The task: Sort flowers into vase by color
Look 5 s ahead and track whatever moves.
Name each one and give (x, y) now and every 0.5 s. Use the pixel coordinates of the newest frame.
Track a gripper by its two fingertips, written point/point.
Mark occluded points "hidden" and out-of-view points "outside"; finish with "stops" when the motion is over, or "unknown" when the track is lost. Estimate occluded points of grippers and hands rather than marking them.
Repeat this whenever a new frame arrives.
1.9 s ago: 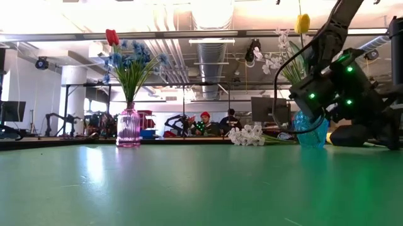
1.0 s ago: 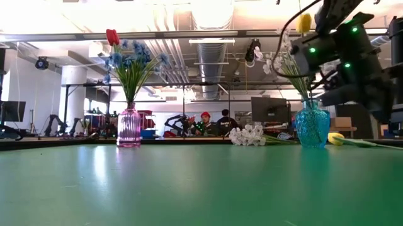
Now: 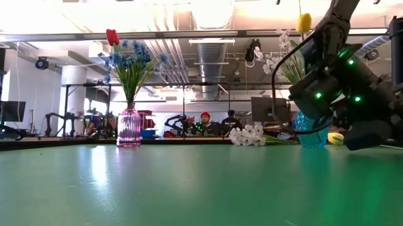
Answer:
yellow tulip: (355, 141) (355, 141) (355, 141) (355, 141) (355, 141) (353, 142) (349, 142) (348, 142) (348, 142) (346, 141) (343, 142)
robot's right gripper: outside outside (402, 152)/(402, 152) outside outside outside (401, 132)/(401, 132) (363, 135)/(365, 135) (355, 151)/(370, 146) (366, 151)/(366, 150) (371, 138)/(371, 138)

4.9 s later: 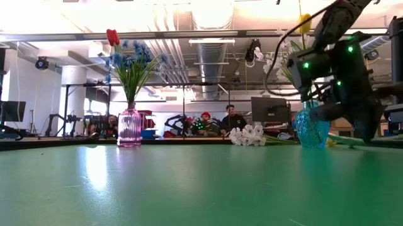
yellow tulip: (346, 142) (332, 144) (320, 145) (321, 146) (321, 146) (315, 114) (304, 61) (296, 21) (290, 35) (285, 47) (288, 58)
blue glass vase: (312, 126) (305, 125) (299, 124) stops
robot's right gripper: (374, 142)/(374, 142) (360, 132)/(361, 132) (377, 136)/(389, 136) (347, 155)/(359, 152) (348, 158)/(351, 158) (295, 106)/(295, 106) (258, 24)/(259, 24) (296, 25)/(296, 25) (290, 35)/(291, 35) (280, 43)/(283, 43) (277, 40)/(286, 40)

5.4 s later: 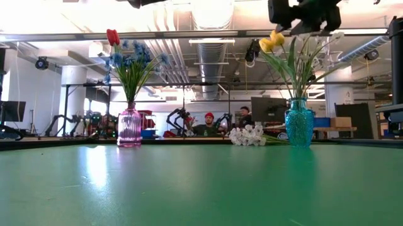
robot's left gripper: outside (171, 2)/outside (171, 6)/outside (170, 9)/(172, 2) (170, 11)/(171, 4) (170, 11)/(171, 5) (170, 11)/(171, 5) (170, 11)/(171, 6) (170, 11)/(171, 5) stops
robot's right gripper: (275, 33)/(288, 35) (263, 12)/(277, 17) (272, 21)/(279, 40) outside outside outside outside outside outside outside outside

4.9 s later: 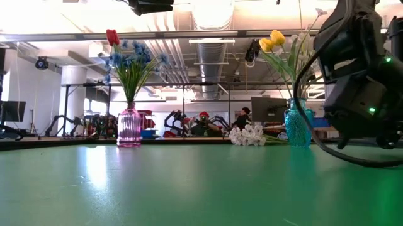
red tulip: hidden (380, 145) (382, 146) (382, 146) (381, 146) (380, 146) (375, 146) (327, 110) (244, 40) (205, 20) (188, 35)
robot's left gripper: (171, 8)/(171, 2) (172, 3)/outside outside outside outside outside outside outside outside (162, 3)/outside outside
robot's right gripper: outside (386, 144)/(385, 143) (374, 99)/(379, 98) outside outside (396, 147)/outside (385, 161)/(398, 158) (363, 134)/(363, 134) (228, 21)/(228, 21) outside outside

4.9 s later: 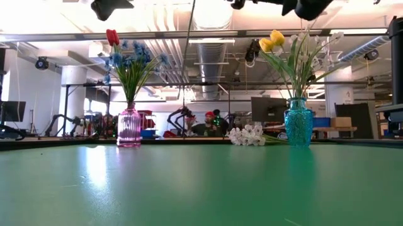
red tulip: (188, 35) (189, 35) (190, 36) (177, 43) (172, 46) (173, 47) (173, 48) (173, 49) stops
robot's left gripper: (133, 8)/outside (94, 42)/(85, 26) (102, 92)/(104, 90) (107, 82)/(115, 84) (121, 95)/(129, 95) (118, 87)/(126, 88) (115, 105)/(124, 105) (117, 107)/(127, 107) (117, 105)/(129, 107) (109, 107)/(127, 108) (114, 115)/(132, 116)
robot's right gripper: outside outside outside (181, 7)/(181, 7) (171, 22)/(172, 23) (172, 20)/(172, 20) (171, 24)/(171, 24) stops

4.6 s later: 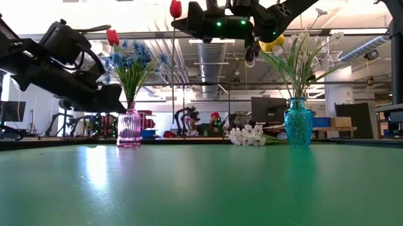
red tulip: (174, 50) (174, 52) (175, 54) (176, 55) (173, 44) (171, 31) stops
pink glass vase: (128, 127) (129, 127) (130, 127) (131, 127) (132, 127) (138, 127) (146, 127) (149, 127) stops
robot's left gripper: (108, 110)/(126, 111) (116, 117)/(134, 118) (123, 124)/(141, 126) (125, 127)/(144, 128) (128, 132)/(142, 133) (133, 133)/(145, 134) (143, 135)/(153, 135) (144, 136)/(154, 137) stops
robot's right gripper: (171, 24)/(171, 24) (171, 26)/(171, 26) (171, 28)/(171, 28) (172, 32)/(172, 32) (173, 16)/(173, 16) outside (177, 6)/(177, 6) (178, 4)/(178, 4) (177, 2)/(177, 2) outside (172, 4)/(172, 4)

